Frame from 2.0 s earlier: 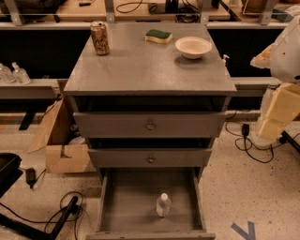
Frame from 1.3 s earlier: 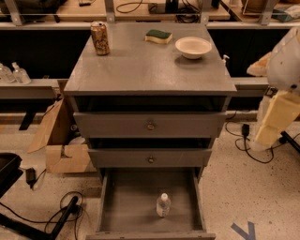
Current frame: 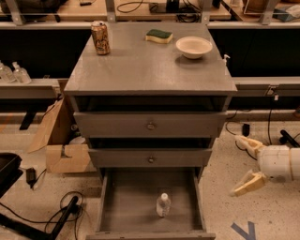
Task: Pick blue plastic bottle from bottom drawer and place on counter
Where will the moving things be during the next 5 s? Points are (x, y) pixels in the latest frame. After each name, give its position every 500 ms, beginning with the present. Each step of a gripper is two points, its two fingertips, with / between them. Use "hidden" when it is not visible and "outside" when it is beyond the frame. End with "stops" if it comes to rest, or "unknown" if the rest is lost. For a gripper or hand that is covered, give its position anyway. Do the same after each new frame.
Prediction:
robot gripper: (235, 137)/(231, 195) (233, 145)/(229, 202) (221, 152)/(219, 207) (204, 163)/(206, 215) (193, 173)/(197, 223) (184, 178)/(188, 225) (175, 182)/(179, 227) (173, 182)/(176, 227) (164, 183)/(167, 225) (157, 182)/(161, 223) (155, 184)/(157, 216)

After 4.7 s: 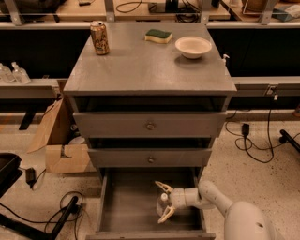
clear plastic water bottle: (163, 206) (162, 202) (162, 202) (162, 201) (161, 200) (168, 188) (174, 183) (170, 176) (164, 159) (158, 146) (157, 135)
robot gripper: (155, 182)/(158, 222) (154, 186)/(157, 213) (154, 189)/(156, 209) (153, 190)/(156, 208) (154, 189)/(155, 207) (160, 176)/(160, 195) (166, 168)/(165, 189) (161, 160)/(158, 182) (153, 143)/(150, 166) (146, 129)/(143, 153) (145, 118)/(142, 142)

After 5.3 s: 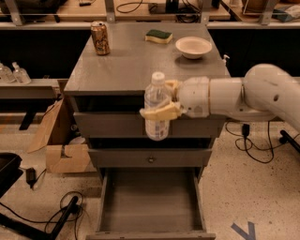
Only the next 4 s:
clear plastic water bottle: (157, 107) (157, 71) (153, 42) (156, 38) (165, 41) (168, 48) stops
robot gripper: (146, 90)/(140, 112) (146, 54)/(139, 72) (144, 26)/(136, 41) (147, 23)/(140, 36) (155, 28)/(148, 39) (159, 35)/(153, 46) (161, 37)/(154, 47) stops

